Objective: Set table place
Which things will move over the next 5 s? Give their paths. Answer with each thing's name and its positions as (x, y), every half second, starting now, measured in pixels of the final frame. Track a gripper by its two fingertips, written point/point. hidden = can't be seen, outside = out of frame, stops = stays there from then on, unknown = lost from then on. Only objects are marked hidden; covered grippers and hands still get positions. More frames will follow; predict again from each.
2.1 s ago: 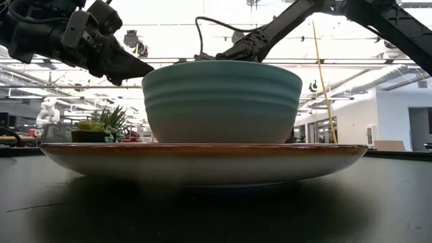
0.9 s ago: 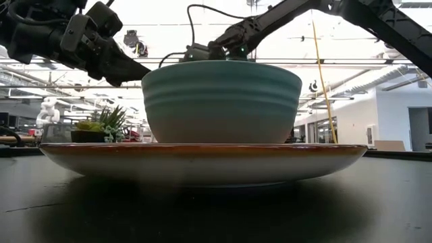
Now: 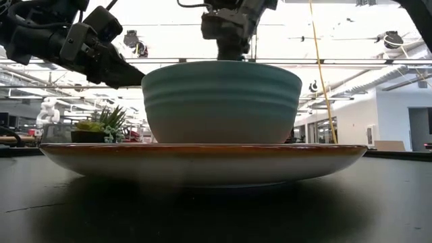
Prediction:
teal-handled spoon: hidden (248, 69) (261, 63) (273, 58) (263, 47) (241, 46) (248, 46) (239, 45) (237, 66) (234, 63) hidden
right gripper: (223, 82)/(227, 82) (238, 65)/(243, 66) (251, 63)/(256, 64) (265, 60)/(269, 63) (258, 49)/(264, 52) (236, 48)/(242, 52) (247, 48)/(256, 52) (239, 43)/(249, 51) (241, 59)/(252, 64) (234, 58)/(246, 62) (236, 66)/(249, 72)

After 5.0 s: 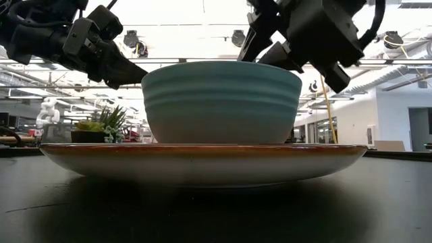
teal ribbed bowl: (221, 104) (221, 104) (225, 104) (227, 104) (226, 103) (217, 99) (205, 103) stops
left gripper: (151, 76)/(148, 77) (151, 76)/(148, 77) (151, 76)/(148, 77) (151, 76)/(148, 77) (151, 76)/(148, 77) (151, 76)/(148, 77) (152, 74)/(149, 75) (157, 64)/(154, 66) (161, 44)/(158, 43) (139, 34)/(136, 34) (118, 16)/(115, 14)
right gripper: (236, 66)/(249, 72) (236, 66)/(248, 72) (240, 70)/(257, 77) (242, 73)/(263, 80) (243, 72)/(264, 80) (243, 69)/(265, 78) (232, 63)/(248, 70) outside outside outside (329, 11)/(332, 9)

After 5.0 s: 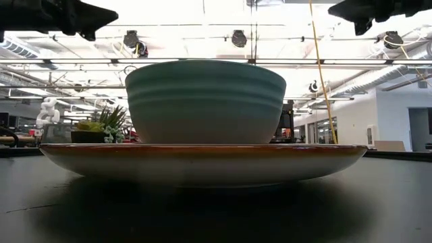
left gripper: (118, 16)/(115, 14) (113, 37)/(110, 36) (107, 29)/(104, 28) (101, 34)/(98, 33) (97, 39)/(93, 38) (95, 44)/(91, 43) stops
right gripper: (329, 11)/(332, 9) (324, 23)/(328, 22) (336, 22)/(340, 21) (342, 40)/(345, 38) (342, 54)/(346, 52) (343, 54)/(347, 53) (344, 49)/(348, 47) (344, 44)/(348, 43) (344, 40)/(348, 38) stops

